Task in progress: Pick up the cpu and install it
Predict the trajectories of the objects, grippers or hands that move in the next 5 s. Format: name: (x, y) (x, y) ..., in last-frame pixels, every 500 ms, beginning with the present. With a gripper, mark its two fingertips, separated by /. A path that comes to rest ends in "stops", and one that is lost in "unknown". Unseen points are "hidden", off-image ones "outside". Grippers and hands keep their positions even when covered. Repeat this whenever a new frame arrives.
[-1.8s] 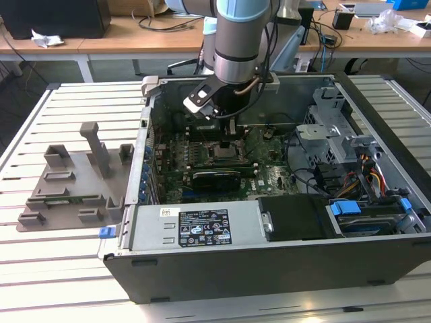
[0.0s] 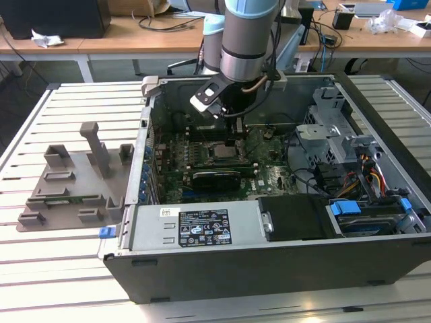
gripper: (233, 145)/(233, 145) (233, 140)/(233, 140) (234, 135)/(234, 135) (234, 133)/(234, 133) (234, 128)/(234, 128) (235, 124)/(235, 124) (235, 121)/(235, 120) (235, 115)/(235, 115) (236, 110)/(236, 110) stops

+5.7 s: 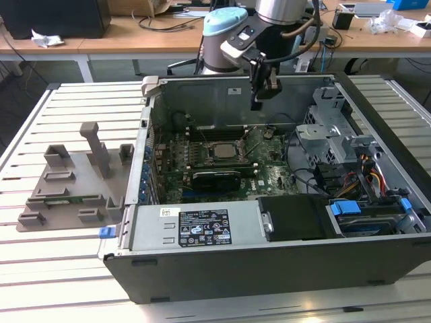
metal CPU socket retention plate: (249, 141) (249, 141) (249, 141) (249, 141) (249, 141) (249, 141) (247, 141) (245, 140) (243, 140) (239, 139) (234, 140)
gripper: (257, 109)/(257, 109) (266, 116)/(266, 115) (271, 119)/(271, 119) (274, 122)/(274, 122) (273, 127)/(273, 127) (271, 132)/(271, 131) (267, 135)/(267, 135) (261, 136)/(261, 136) (256, 136)/(256, 136) (250, 136)/(250, 136) (237, 138)/(237, 138)

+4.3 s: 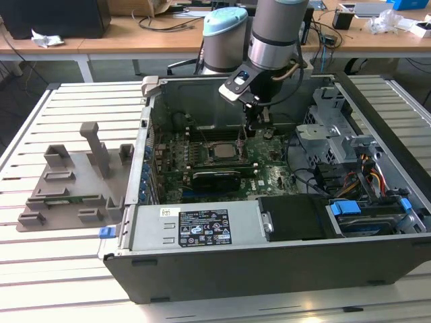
metal CPU socket retention plate: (241, 139) (236, 140) (231, 142) (226, 147) (225, 150) stops
gripper: (253, 136)/(253, 136) (242, 137)/(242, 137) (229, 140)/(229, 140) (219, 147)/(219, 147) (219, 151)/(219, 150) (222, 146)/(222, 146) (222, 138)/(222, 137) (223, 129)/(223, 129) stops

